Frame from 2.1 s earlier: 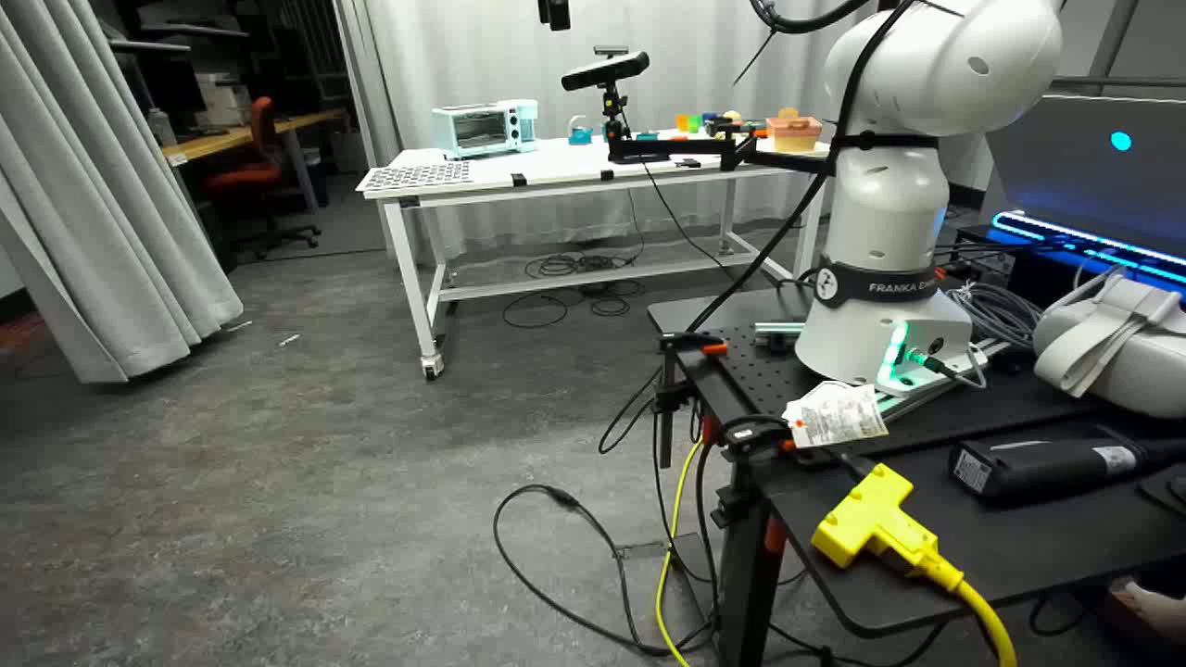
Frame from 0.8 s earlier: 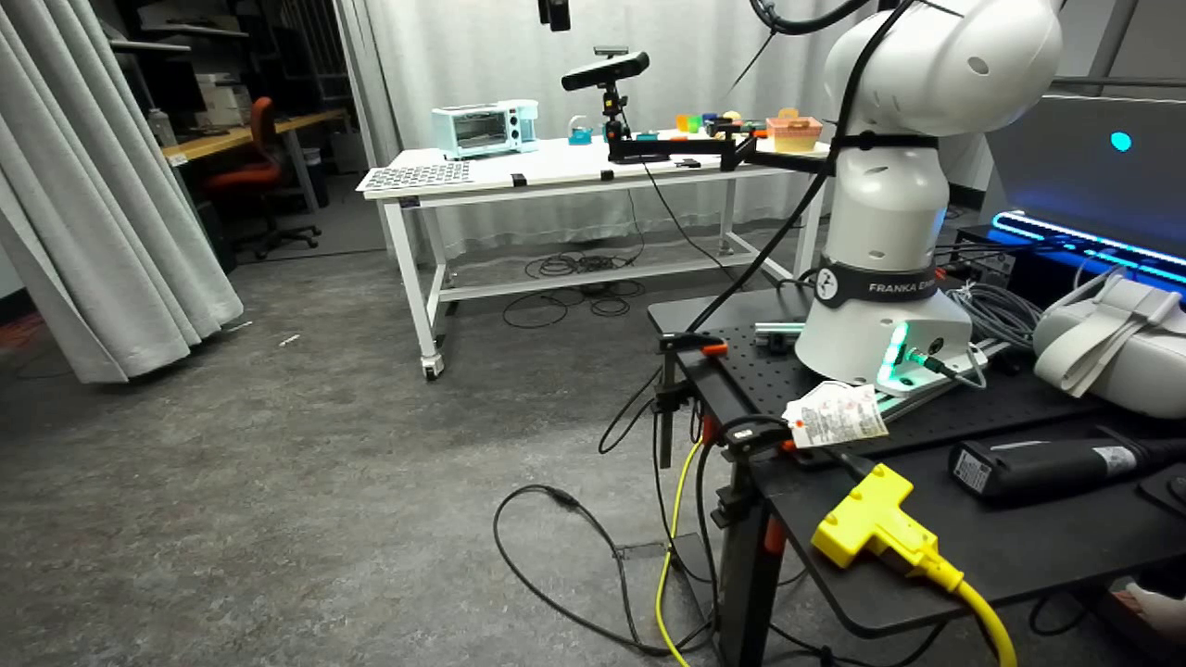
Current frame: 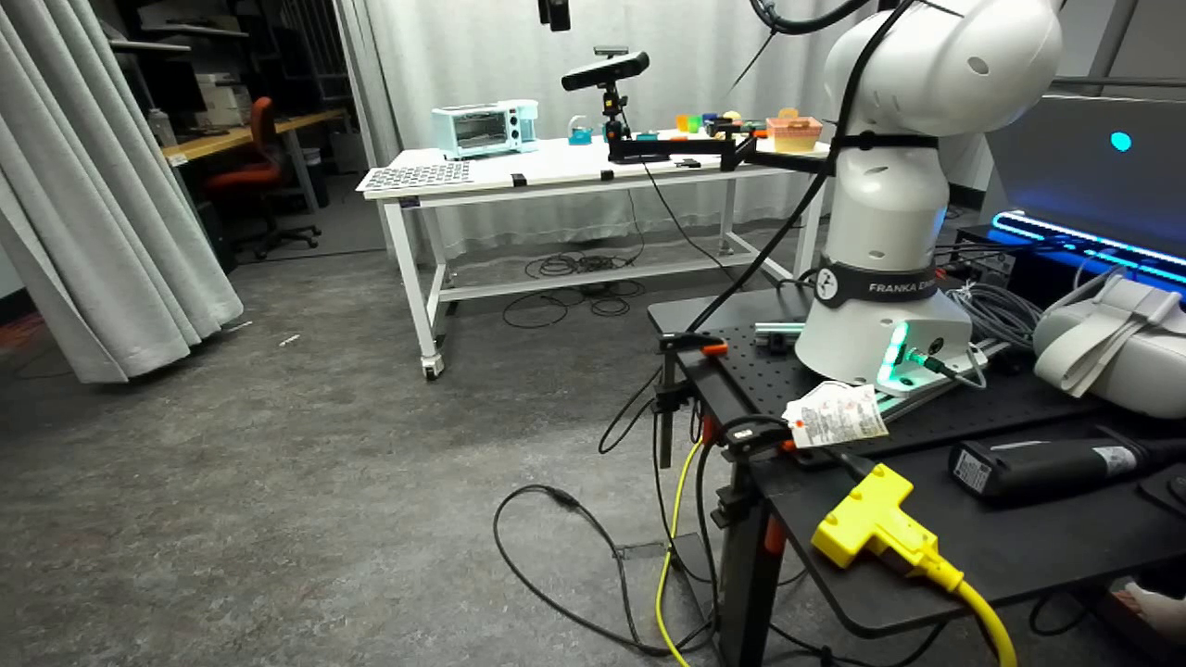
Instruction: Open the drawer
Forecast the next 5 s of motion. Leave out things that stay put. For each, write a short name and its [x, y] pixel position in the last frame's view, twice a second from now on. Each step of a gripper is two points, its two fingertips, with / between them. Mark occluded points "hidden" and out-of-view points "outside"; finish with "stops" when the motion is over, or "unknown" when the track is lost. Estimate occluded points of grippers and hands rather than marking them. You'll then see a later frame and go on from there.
gripper: [549, 21]/[559, 30] [548, 27]/[560, 35] [533, 66]/[551, 67] [529, 85]/[548, 87] [527, 110]/[553, 111] [485, 192]/[526, 198] [449, 260]/[496, 276] [453, 281]/[500, 300] [416, 404]/[453, 447] [365, 480]/[385, 549] [374, 499]/[393, 570]

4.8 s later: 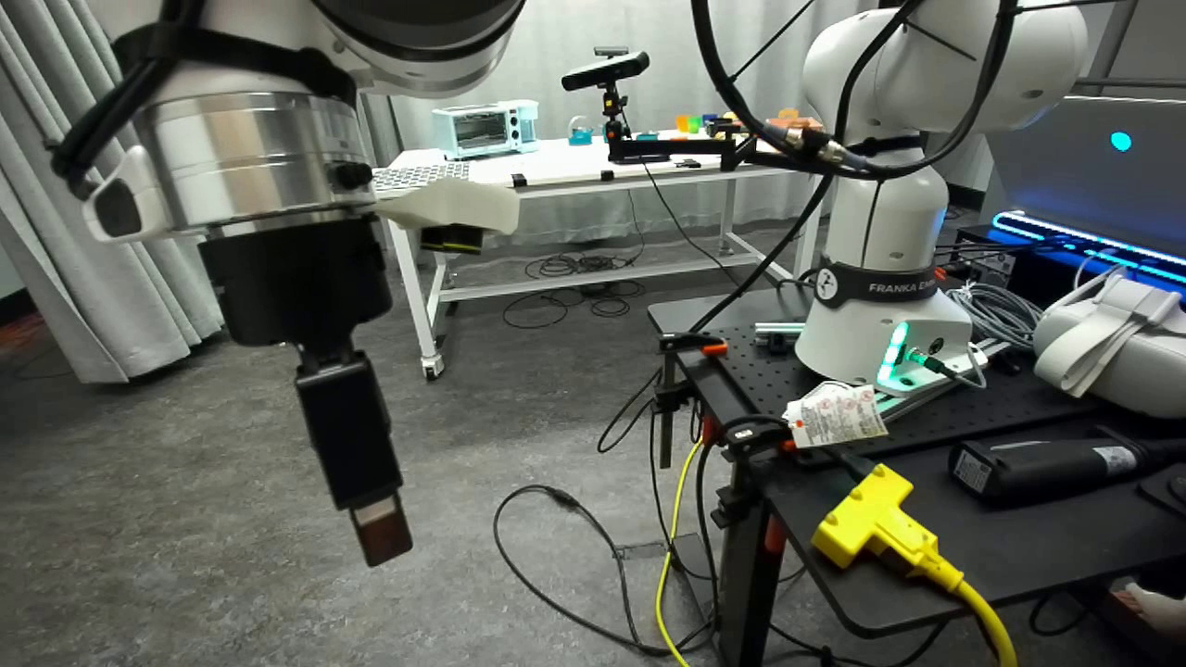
gripper: [370, 481]/[390, 550] [379, 559]/[397, 646] [356, 641]/outside [400, 665]/outside outside outside outside outside outside [342, 585]/[343, 663] [275, 539]/[279, 612]

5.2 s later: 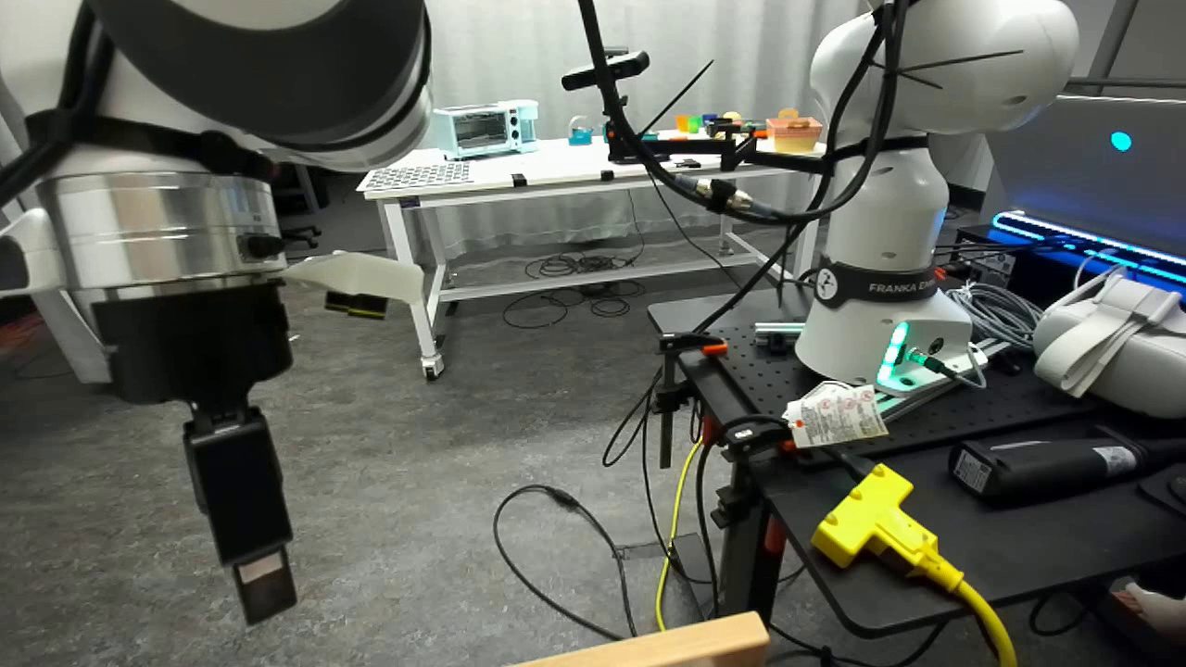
white drawer with wooden front: [663, 648] [663, 648] [663, 648] [663, 648] [663, 648] [663, 648] [653, 647] [607, 640] [489, 621] [436, 588] [420, 564]
gripper: [253, 541]/[274, 607] [235, 592]/[266, 613] outside outside outside outside outside outside outside [397, 578]/[398, 578] [373, 390]/[374, 390]

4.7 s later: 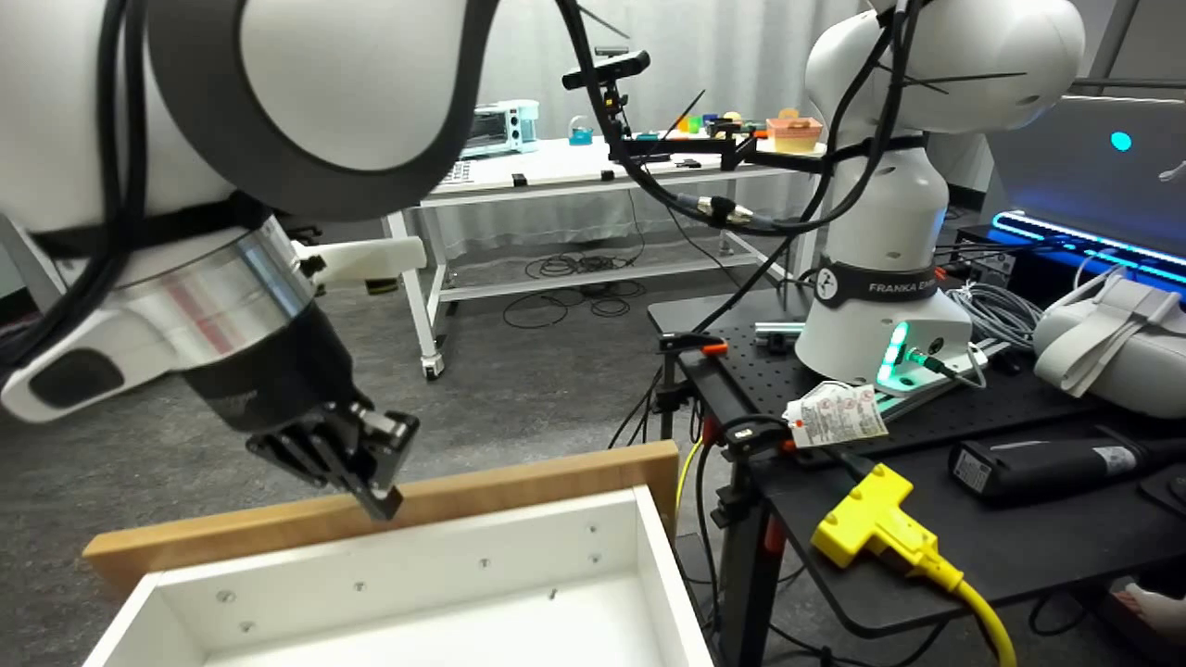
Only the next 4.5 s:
white drawer with wooden front: [421, 576] [419, 558] stops
gripper: [386, 506]/[387, 506] [374, 365]/[374, 365] [341, 308]/[341, 308] [280, 252]/[281, 252] [239, 273]/[240, 273] [220, 285]/[250, 280] [193, 274]/[267, 259] stops

